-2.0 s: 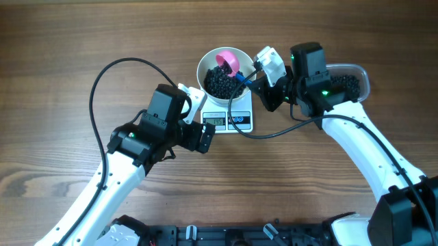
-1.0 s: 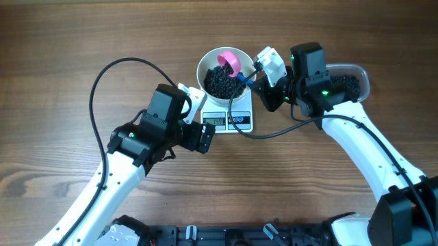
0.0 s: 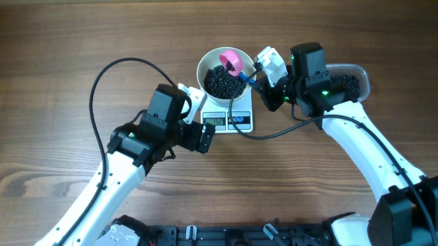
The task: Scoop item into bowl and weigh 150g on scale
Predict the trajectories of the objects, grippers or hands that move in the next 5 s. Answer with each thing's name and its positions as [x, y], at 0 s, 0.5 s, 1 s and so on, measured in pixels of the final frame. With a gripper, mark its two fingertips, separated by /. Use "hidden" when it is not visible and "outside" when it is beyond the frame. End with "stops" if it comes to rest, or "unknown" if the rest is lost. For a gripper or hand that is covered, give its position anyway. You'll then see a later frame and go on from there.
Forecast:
pink scoop with blue handle: [235, 66] [233, 66] [233, 65] [232, 65] [227, 68] [259, 42] [342, 46] [359, 69] [361, 74] [316, 68] [271, 62]
robot's right gripper: [254, 86]/[256, 84] [254, 86]/[255, 85] [252, 85]/[254, 83] [253, 84]/[255, 83] [245, 86]/[247, 86] [276, 65]/[277, 65] [351, 73]/[353, 74] [362, 91]/[365, 91] [365, 94]/[368, 94] [347, 78]/[349, 78] [285, 68]/[287, 67]

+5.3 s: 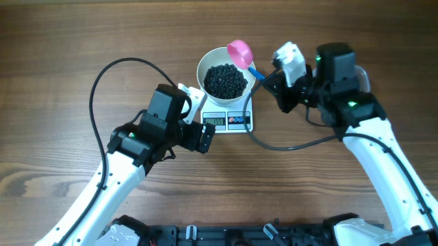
pink scoop with blue handle: [244, 59] [241, 61] [238, 63] [235, 67] [233, 73] [228, 77] [225, 80] [236, 71] [243, 58] [249, 49] [255, 46]
robot's right gripper: [265, 82]/[267, 80] [255, 87]/[256, 85] [254, 85]/[256, 83] [255, 83]/[257, 82] [250, 93]/[251, 91] [246, 99]/[248, 97] [243, 97]/[245, 96] [254, 90]/[256, 89] [253, 84]/[254, 84] [268, 73]/[269, 72] [273, 70]/[274, 70]

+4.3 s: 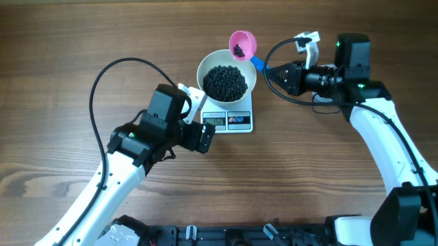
pink scoop with blue handle: [247, 50] [253, 47] [259, 45] [262, 43] [252, 47] [245, 52] [238, 60] [235, 65] [234, 68] [235, 71] [234, 74]
robot's right gripper: [268, 73]/[269, 72] [268, 72]/[269, 72] [282, 67]/[283, 66] [282, 67]/[283, 66] [269, 71]/[270, 71] [266, 74]/[268, 73] [255, 81]/[256, 80] [253, 85]/[255, 84] [253, 86]/[254, 85] [253, 90]/[254, 88] [252, 91]/[254, 89]

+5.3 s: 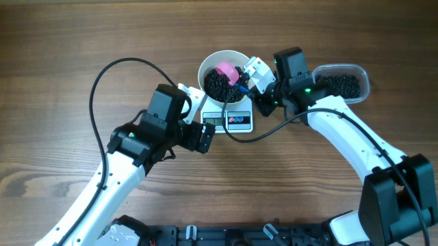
pink scoop with blue handle: [231, 77] [225, 77] [223, 74] [234, 63] [243, 52] [243, 53] [243, 54] [240, 58] [234, 67] [236, 72] [225, 82]
robot's right gripper: [250, 95]/[251, 93] [246, 97]/[248, 96] [244, 91]/[245, 90] [255, 83]/[257, 82] [265, 73]/[266, 72] [268, 71]/[270, 71] [267, 72]/[269, 71] [258, 77]/[260, 76] [252, 84]/[254, 82] [255, 91]/[256, 90] [244, 100]/[245, 98]

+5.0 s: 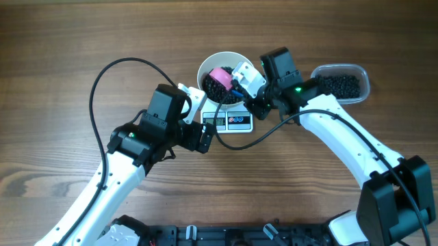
pink scoop with blue handle: [225, 82] [221, 85] [236, 68] [242, 61] [240, 68] [236, 71] [233, 71] [230, 70] [224, 68] [222, 68] [221, 70]
white bowl of black beans: [227, 79] [220, 84] [220, 85] [220, 85] [220, 85] [222, 84] [227, 83] [232, 81] [232, 79] stops
robot's right gripper: [244, 100]/[245, 98] [238, 103]/[240, 101] [258, 84]/[259, 83] [262, 80]/[264, 80] [258, 81]/[259, 80] [264, 91]/[265, 91] [269, 86]/[270, 86] [248, 88]/[250, 87] [243, 83]/[245, 82] [240, 85]/[242, 85] [239, 86]/[241, 86]

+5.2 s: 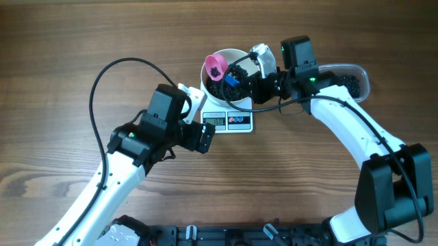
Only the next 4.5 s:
pink scoop with blue handle: [220, 70] [215, 72] [215, 72] [233, 55] [253, 42] [274, 31] [274, 30] [307, 35] [353, 55] [364, 66]
robot's right gripper: [239, 87]/[240, 86] [235, 88]/[236, 87] [235, 87]/[236, 87] [254, 72]/[256, 71] [279, 60]/[281, 59] [288, 56]/[290, 55] [288, 56]/[290, 55] [316, 55]/[317, 55] [369, 83]/[371, 83] [374, 90]/[376, 90]

